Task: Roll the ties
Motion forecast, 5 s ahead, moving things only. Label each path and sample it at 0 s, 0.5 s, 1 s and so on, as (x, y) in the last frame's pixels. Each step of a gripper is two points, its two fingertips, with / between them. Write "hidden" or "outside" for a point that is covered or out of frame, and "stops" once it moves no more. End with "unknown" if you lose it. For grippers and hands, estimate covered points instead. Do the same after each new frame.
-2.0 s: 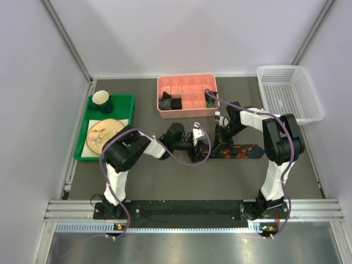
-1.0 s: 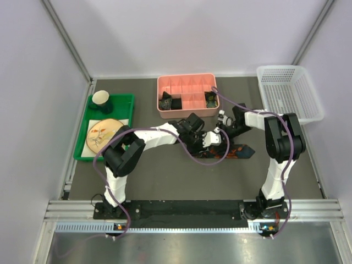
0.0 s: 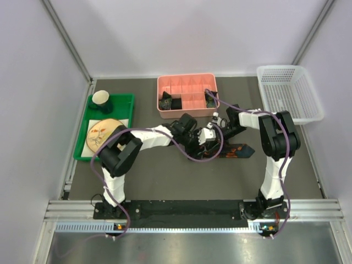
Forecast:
robot's left gripper: (199, 147)/(201, 159) (205, 141)/(207, 154) (210, 148)/(211, 155) (207, 149)/(208, 156) (199, 149)/(200, 156) stops
robot's right gripper: (207, 152)/(207, 152) (211, 153)/(211, 153) (213, 154)/(213, 154) (210, 153)/(211, 153) (212, 149)/(215, 151) (203, 146)/(208, 149) (205, 149)/(210, 151) (206, 150)/(207, 151) (206, 151)/(206, 151) (206, 149)/(209, 151) (205, 150)/(205, 150)

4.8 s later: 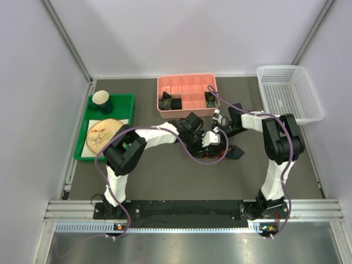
robot's left gripper: (200, 150)/(200, 156) (199, 148)/(200, 157) (201, 143)/(203, 155) (207, 147)/(209, 154) (203, 148)/(204, 154) (203, 149)/(202, 155) (203, 149)/(203, 156) (202, 148)/(202, 156) (201, 143)/(202, 154) (205, 140)/(207, 156) (211, 143)/(212, 154)
robot's right gripper: (205, 148)/(207, 150) (207, 151)/(207, 151) (210, 151)/(210, 151) (210, 152)/(210, 152) (207, 152)/(208, 152) (209, 149)/(213, 152) (206, 148)/(210, 150) (208, 151)/(208, 151) (213, 150)/(213, 150) stops

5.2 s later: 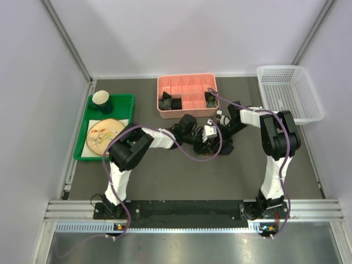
dark tie with orange pattern: (218, 147) (215, 148) (215, 148) (215, 148) (213, 148) stops
robot's left gripper: (212, 146)/(212, 152) (207, 147)/(207, 153) (207, 147)/(207, 154) (206, 147)/(206, 154) (205, 145)/(205, 156) (201, 149)/(201, 153) (201, 149)/(202, 153) (202, 149)/(202, 154) (201, 145)/(201, 157) (200, 143)/(201, 156) (207, 146)/(207, 155)
robot's right gripper: (211, 150)/(211, 150) (210, 150)/(213, 152) (208, 145)/(213, 149) (207, 146)/(208, 147) (208, 148)/(208, 148) (212, 151)/(212, 151) (209, 148)/(212, 150) (204, 145)/(208, 148) (206, 150)/(206, 150) (210, 152)/(210, 152) (212, 152)/(212, 152)

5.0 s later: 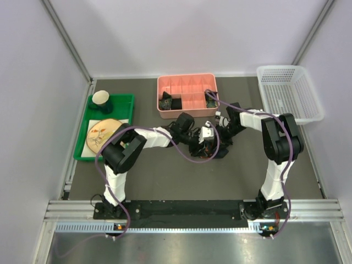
robot's right gripper: (212, 152)/(212, 152) (212, 152)/(212, 152) (214, 150)/(217, 151) (213, 146)/(219, 150) (216, 142)/(222, 147) (213, 149)/(213, 149) (213, 151)/(213, 151) (215, 149)/(217, 150) (221, 148)/(233, 153) (214, 147)/(223, 154) (216, 151)/(220, 154)

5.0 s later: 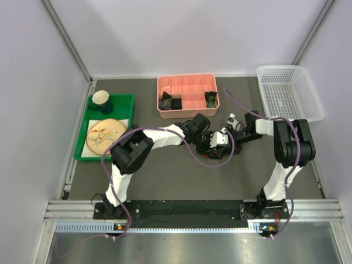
dark tie with orange pattern: (214, 150) (213, 150) (215, 148) (214, 134) (205, 103) (200, 93) (199, 102) (197, 103) stops
robot's left gripper: (211, 150)/(211, 155) (211, 150)/(211, 155) (205, 145)/(206, 161) (179, 118)/(187, 135) (144, 116)/(157, 121) (136, 126)/(149, 129) (132, 127)/(146, 129) stops
robot's right gripper: (216, 151)/(220, 154) (214, 149)/(215, 150) (216, 148)/(217, 148) (222, 126)/(223, 126) (218, 78)/(218, 78) (203, 86)/(203, 86) (202, 95)/(202, 95) (202, 95)/(202, 95) (201, 101)/(201, 101) (201, 103)/(201, 102) (202, 105)/(200, 98)

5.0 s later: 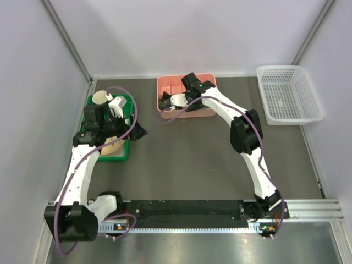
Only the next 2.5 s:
robot's left gripper: (133, 129)/(147, 131) (135, 129)/(148, 131) (135, 129)/(148, 131) (135, 129)/(148, 132) (132, 123)/(146, 128) (129, 108)/(144, 111)
robot's right gripper: (202, 105)/(200, 98) (202, 100)/(202, 99) (203, 93)/(203, 93) (201, 93)/(201, 93) (202, 95)/(202, 91) (203, 78)/(213, 59)

